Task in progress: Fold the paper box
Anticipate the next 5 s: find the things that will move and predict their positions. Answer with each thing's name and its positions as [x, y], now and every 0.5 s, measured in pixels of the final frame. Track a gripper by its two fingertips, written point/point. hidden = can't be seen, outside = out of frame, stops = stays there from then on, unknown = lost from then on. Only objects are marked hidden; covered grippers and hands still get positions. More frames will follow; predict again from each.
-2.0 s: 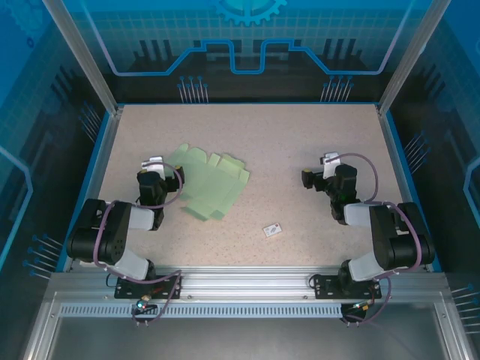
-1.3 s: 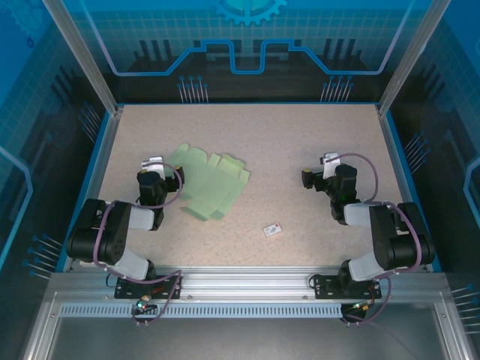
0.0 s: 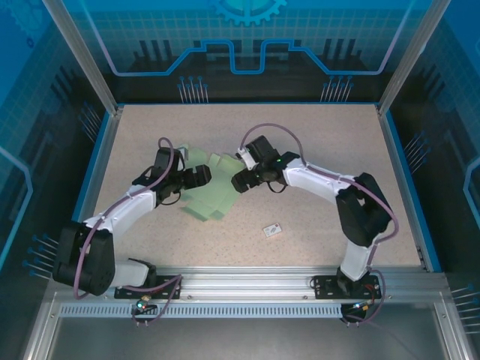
green paper box blank: [205, 180] [214, 175] [223, 170] [231, 166] [242, 167] [242, 169] [241, 169] [240, 167] stops
robot's left gripper: [185, 179]/[207, 174] [191, 180]/[212, 175] [193, 178]/[212, 174] [195, 170]/[214, 167] [210, 178]/[224, 174] [210, 186]/[224, 182] [208, 190]/[220, 187] [211, 191]/[219, 188] [205, 193]/[218, 189] [212, 192]/[219, 189] [218, 191]/[218, 191]
robot's right gripper: [238, 183]/[256, 172] [237, 181]/[250, 174] [241, 178]/[245, 176] [270, 171]/[270, 171] [281, 175]/[281, 175] [280, 178]/[280, 178] [279, 180]/[279, 180] [279, 174]/[280, 174] [278, 175]/[278, 175] [277, 175]/[277, 175] [270, 164]/[275, 163]

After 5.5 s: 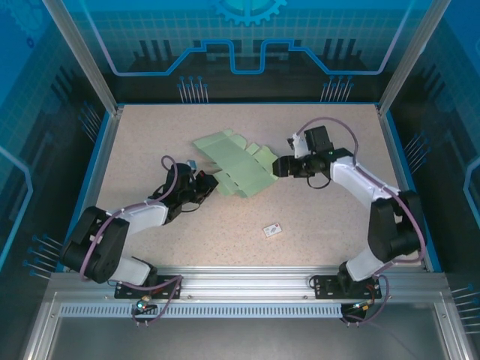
green paper box blank: [238, 163] [235, 163] [235, 163] [235, 162] [238, 159] [247, 149] [246, 150] [244, 153] [241, 158] stops
robot's left gripper: [217, 182]/[218, 182] [217, 180]/[217, 180] [217, 180]/[217, 180] [217, 181]/[218, 180] [216, 188]/[220, 181] [213, 163]/[228, 158] [205, 127]/[224, 139] [215, 117]/[230, 138] [219, 122]/[225, 131] [223, 121]/[229, 135] [226, 127]/[230, 137]
robot's right gripper: [274, 171]/[287, 171] [254, 184]/[266, 192] [252, 183]/[260, 192] [258, 184]/[261, 188] [265, 180]/[265, 180] [279, 149]/[279, 149] [275, 145]/[275, 144] [270, 149]/[270, 149] stops

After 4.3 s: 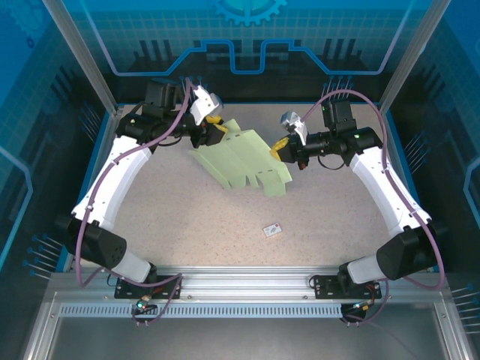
green paper box blank: [244, 158] [242, 159] [238, 167] [236, 165] [237, 166] [238, 166] [236, 166] [233, 166] [234, 164] [247, 161] [249, 160]
robot's left gripper: [222, 122]/[227, 132] [224, 124]/[230, 138] [227, 133]/[229, 137] [226, 135]/[226, 136] [226, 136]/[226, 136] [226, 135]/[226, 136] [224, 134]/[224, 135] [222, 131]/[223, 132] [222, 128]/[222, 128] [220, 129]/[225, 134] [205, 125]/[218, 135]
robot's right gripper: [272, 153]/[272, 152] [272, 151]/[272, 151] [273, 150]/[273, 149] [270, 145]/[271, 142] [262, 146]/[263, 143] [264, 145]/[266, 140] [263, 143]/[263, 143] [260, 140]/[261, 139] [259, 136]/[260, 136] [275, 145]/[275, 145] [266, 155]/[266, 155]

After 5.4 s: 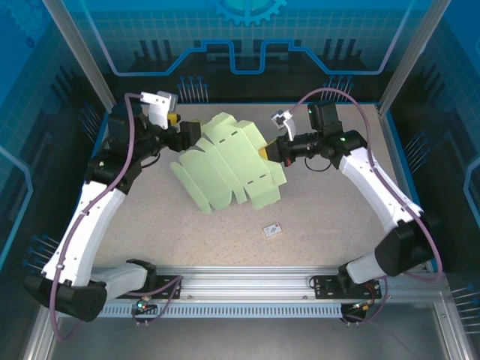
green paper box blank: [229, 164] [240, 182] [245, 182] [246, 184] [244, 186] [244, 187] [245, 186] [247, 184] [246, 187] [251, 178] [247, 182]
robot's left gripper: [180, 117]/[199, 123] [217, 167]/[230, 171] [243, 183]/[249, 184] [248, 188]/[252, 189] [250, 187]/[253, 187] [249, 187]/[253, 187] [242, 186]/[249, 187] [218, 177]/[226, 175] [213, 173]/[222, 171] [221, 169]/[232, 172] [222, 159]/[235, 164]
robot's right gripper: [261, 153]/[261, 153] [266, 165]/[266, 165] [272, 163]/[272, 163] [269, 164]/[269, 164] [258, 168]/[258, 168] [251, 173]/[251, 173] [263, 161]/[263, 160] [260, 158]/[260, 157] [258, 160]/[259, 160] [268, 154]/[269, 154] [264, 159]/[265, 159]

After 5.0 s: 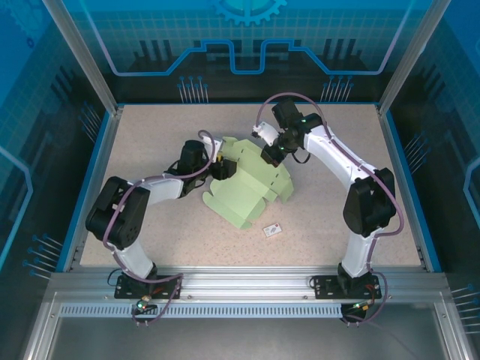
robot's left gripper: [222, 159]/[235, 164] [227, 163]/[236, 167] [231, 168]/[239, 171] [226, 169]/[236, 173] [228, 166]/[239, 173] [225, 160]/[236, 166] [234, 166]/[239, 170] [236, 169]/[243, 174] [227, 162]/[236, 168] [229, 139]/[239, 145] [237, 143]/[243, 147]

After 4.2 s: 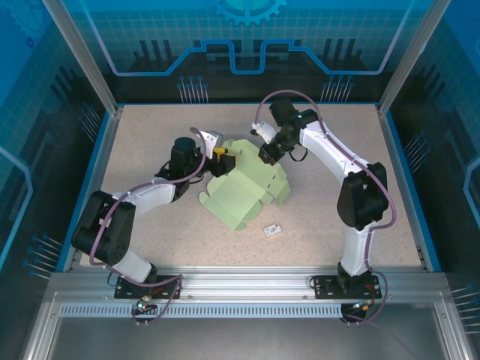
green paper box blank: [244, 183] [243, 183] [243, 184] [244, 185] [249, 190] [253, 188] [253, 184] [255, 181] [256, 181] [257, 183] [258, 187]
robot's left gripper: [227, 151]/[236, 157] [232, 138]/[241, 144] [239, 144]/[245, 148] [240, 148]/[246, 152] [209, 141]/[221, 143] [192, 154]/[205, 151] [199, 158]/[211, 155] [205, 158]/[217, 156] [210, 158]/[221, 157] [221, 159]/[230, 160] [229, 160]/[236, 161]

